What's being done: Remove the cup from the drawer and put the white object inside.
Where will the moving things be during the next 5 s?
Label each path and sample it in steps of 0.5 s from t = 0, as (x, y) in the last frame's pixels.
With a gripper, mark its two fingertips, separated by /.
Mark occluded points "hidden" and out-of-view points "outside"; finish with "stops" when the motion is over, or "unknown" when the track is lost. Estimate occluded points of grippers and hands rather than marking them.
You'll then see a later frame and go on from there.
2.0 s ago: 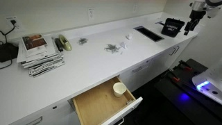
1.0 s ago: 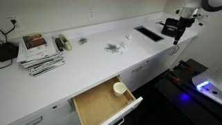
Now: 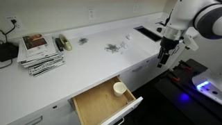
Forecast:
white paper cup: (119, 89) (119, 89) (119, 89) (119, 89) (119, 89) (118, 90) (115, 91) (112, 92) (109, 78) (105, 64) (102, 56)
gripper: (158, 59)/(159, 66) (146, 64)/(143, 73) (134, 73)/(130, 82) (126, 83)/(122, 93) (121, 83)/(118, 94) (117, 88)/(114, 99) (113, 92)/(112, 97) (111, 97)/(111, 98) (113, 97)/(113, 98) (104, 72)/(104, 73) (100, 55)/(100, 56)

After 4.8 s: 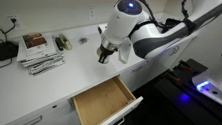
white paper cup: (103, 56) (102, 57) (100, 58) (99, 61) stops
gripper: (101, 60)/(101, 60) (99, 55)/(98, 56) (98, 61)/(97, 62) (97, 61)/(94, 66) (101, 52)/(94, 63) (123, 37)/(114, 48) (132, 36)/(124, 46) (139, 23)/(129, 29) (149, 15)/(139, 19) (150, 16)/(140, 20) (141, 23)/(134, 27)

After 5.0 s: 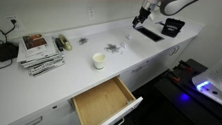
crumpled white paper: (123, 45) (123, 45) (123, 45) (123, 45) (123, 45) (123, 45) (123, 45) (123, 44) (126, 44) (125, 64) (119, 80)
gripper: (141, 23)/(134, 27) (139, 25)/(133, 29) (136, 32)/(130, 36) (130, 37)/(125, 40) (128, 40)/(122, 43) (125, 42)/(122, 43) (123, 43)/(123, 43) (123, 40)/(122, 40) (125, 41)/(125, 41) (127, 64)/(127, 64) (117, 78)/(117, 79)

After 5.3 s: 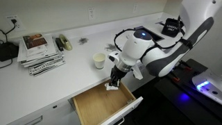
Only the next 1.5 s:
crumpled white paper: (111, 87) (99, 95) stops
gripper: (110, 84)/(110, 85) (104, 84)/(105, 91) (100, 79)/(101, 93) (104, 69)/(105, 83)

